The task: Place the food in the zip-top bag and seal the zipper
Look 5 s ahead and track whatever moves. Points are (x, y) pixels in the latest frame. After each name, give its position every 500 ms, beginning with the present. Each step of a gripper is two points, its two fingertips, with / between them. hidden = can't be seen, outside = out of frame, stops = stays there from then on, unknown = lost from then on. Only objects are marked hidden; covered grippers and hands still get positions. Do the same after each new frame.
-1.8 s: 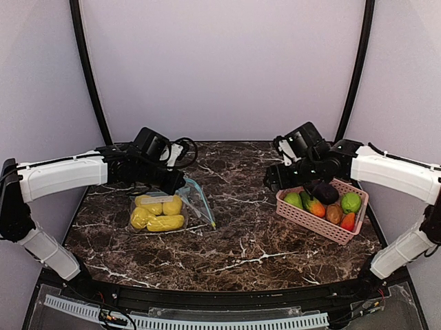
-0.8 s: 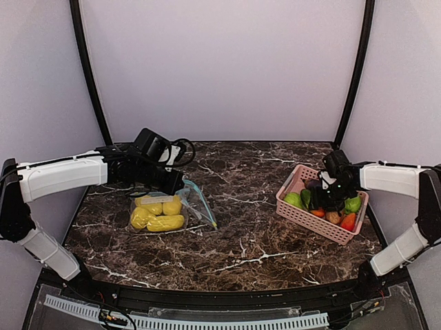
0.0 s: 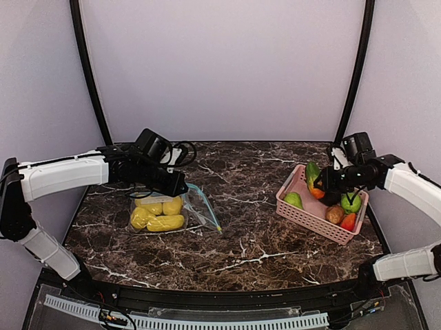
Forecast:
clear zip-top bag with blue zipper: (202, 208) (209, 210) (211, 212) (213, 214) (213, 213) (211, 213) (209, 213) (208, 210) (208, 204) (208, 205) (208, 208)
green and orange mango: (314, 180) (247, 170) (217, 186) (208, 198) (214, 208) (211, 211) (209, 213) (210, 211) (213, 208) (214, 210) (215, 213)
left gripper: (188, 187)/(187, 190) (196, 190)/(194, 193) (196, 192)/(194, 195) (196, 193)/(195, 196) (199, 194)/(197, 197) (199, 194)/(198, 197) (199, 195)/(198, 198) (199, 194)/(197, 197) (197, 191)/(196, 194) (195, 192)/(193, 195) (192, 194)/(191, 196)
right gripper: (315, 183)/(320, 190) (253, 179)/(255, 184) (224, 194)/(227, 199) (213, 206)/(217, 212) (218, 214)/(224, 221) (215, 213)/(223, 221) (209, 211)/(218, 220) (205, 210)/(215, 220) (208, 209)/(216, 221) (243, 203)/(252, 211) (282, 195)/(293, 201)

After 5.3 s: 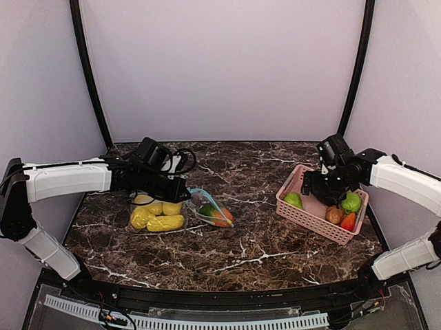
clear zip-top bag with blue zipper: (209, 209) (208, 209) (207, 210) (207, 210) (207, 210) (210, 213) stops
green and orange mango: (216, 214) (214, 215) (214, 216) (213, 216) (213, 217) (215, 220) (219, 224) stops
red and orange mango: (348, 223) (348, 223) (346, 223) (346, 214) (346, 204) (298, 177) (230, 192) (207, 211) stops
left gripper: (191, 195)/(189, 197) (190, 194)/(189, 197) (190, 195)/(188, 198) (189, 195)/(188, 198) (189, 195)/(187, 198) (193, 198)/(192, 201) (195, 201)/(194, 204) stops
right gripper: (303, 191)/(315, 195) (339, 212)/(356, 221) (338, 217)/(354, 227) (339, 209)/(353, 218) (341, 200)/(352, 209) (290, 177)/(302, 189) (223, 196)/(238, 205) (200, 216)/(215, 222) (204, 217)/(218, 225) (205, 217)/(219, 226) (214, 222)/(225, 230)

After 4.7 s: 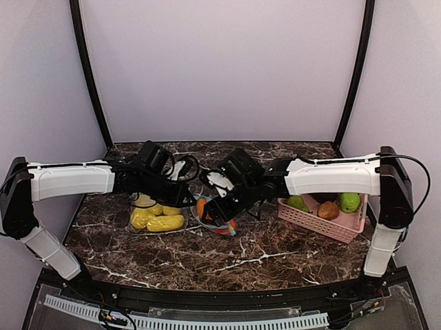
green and orange mango: (219, 223) (217, 223) (216, 222) (217, 226) (216, 231) (216, 235) (216, 235) (218, 235) (219, 232) (221, 228) (222, 227)
left gripper: (196, 201)/(195, 204) (196, 200)/(194, 203) (193, 197)/(192, 200) (193, 192)/(190, 196) (198, 194)/(192, 201) (210, 210)/(206, 218) (214, 213)/(209, 220) (217, 216)/(212, 222) (214, 215)/(210, 220) (212, 211)/(208, 216) (213, 210)/(208, 215)
right gripper: (203, 217)/(218, 225) (223, 227)/(231, 234) (226, 225)/(231, 231) (222, 218)/(226, 222) (217, 221)/(221, 225) (218, 226)/(221, 230) (219, 227)/(222, 230) (220, 226)/(224, 229) (225, 218)/(228, 222) stops

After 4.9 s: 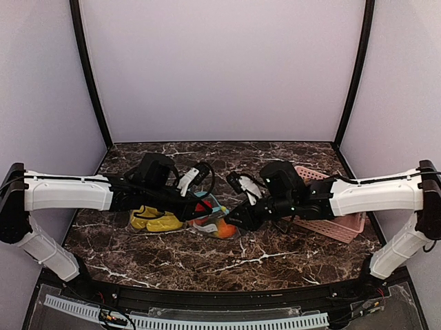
clear zip-top bag with blue zipper: (213, 218) (214, 218) (213, 219) (214, 224) (215, 227) (214, 228) (212, 230) (210, 231) (211, 232) (213, 231) (216, 230)
green and orange mango: (222, 227) (222, 226) (222, 227) (224, 232) (225, 233) (222, 238) (220, 240) (218, 242) (219, 242) (222, 239) (225, 238)
red and orange mango: (201, 213) (201, 213) (201, 214) (199, 218) (200, 220) (199, 224) (197, 227) (195, 231) (195, 232) (198, 231) (201, 230)
left gripper: (212, 210)/(208, 214) (213, 211)/(209, 216) (216, 209)/(211, 214) (222, 209)/(214, 214) (226, 211)/(220, 216) (230, 213)/(226, 217) (232, 214)/(229, 218) (233, 215)/(231, 218) (234, 215)/(232, 217) (236, 211)/(234, 214) (238, 210)/(236, 212)
right gripper: (225, 218)/(228, 223) (224, 215)/(227, 219) (226, 214)/(228, 218) (230, 219)/(232, 222) (231, 219)/(233, 222) (232, 219)/(234, 222) (232, 219)/(234, 222) (233, 219)/(234, 222) (234, 219)/(235, 222) (236, 215)/(238, 218) (240, 213)/(242, 216)

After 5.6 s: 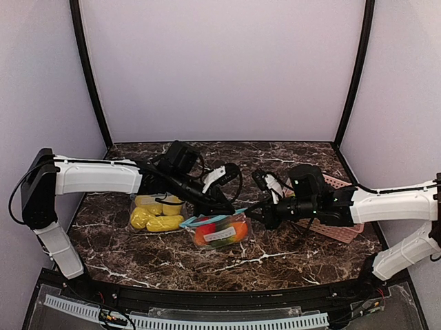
clear zip-top bag with blue zipper: (218, 230) (221, 229) (225, 228) (230, 226) (234, 225) (238, 222) (234, 223) (224, 218) (208, 210) (204, 209) (204, 209)
green and orange mango: (227, 235) (231, 234) (234, 234) (240, 231) (244, 230) (246, 227) (243, 229) (233, 225) (217, 216) (215, 212) (215, 212)
red and orange mango: (205, 231) (207, 232) (210, 232) (216, 231) (221, 230) (224, 228) (220, 228) (210, 223) (195, 214) stops
left gripper: (235, 210)/(233, 213) (231, 210)/(229, 213) (225, 212)/(223, 214) (217, 214)/(215, 217) (213, 215)/(211, 218) (209, 215)/(208, 218) (206, 215)/(204, 217) (196, 209)/(194, 212) (179, 199)/(177, 201) (177, 190)/(169, 199) (133, 167)/(128, 176)
right gripper: (245, 211)/(246, 214) (248, 209)/(249, 212) (253, 207)/(254, 210) (259, 206)/(260, 208) (263, 205)/(265, 207) (267, 203)/(268, 206) (263, 204)/(264, 207) (251, 199)/(253, 202) (233, 188)/(236, 192) (239, 181)/(247, 190) (289, 166)/(296, 175)

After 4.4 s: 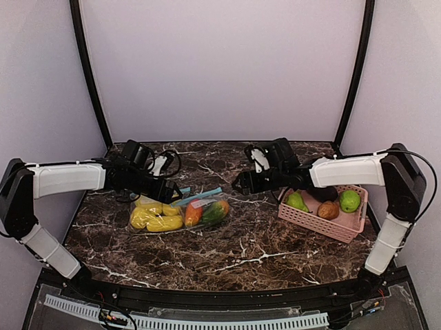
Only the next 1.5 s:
left gripper: (183, 193)/(175, 202) (139, 170)/(134, 179) (118, 166)/(115, 179) (102, 165)/(99, 183)
right gripper: (232, 183)/(240, 192) (282, 168)/(289, 177) (305, 164)/(312, 178) (324, 162)/(331, 181)

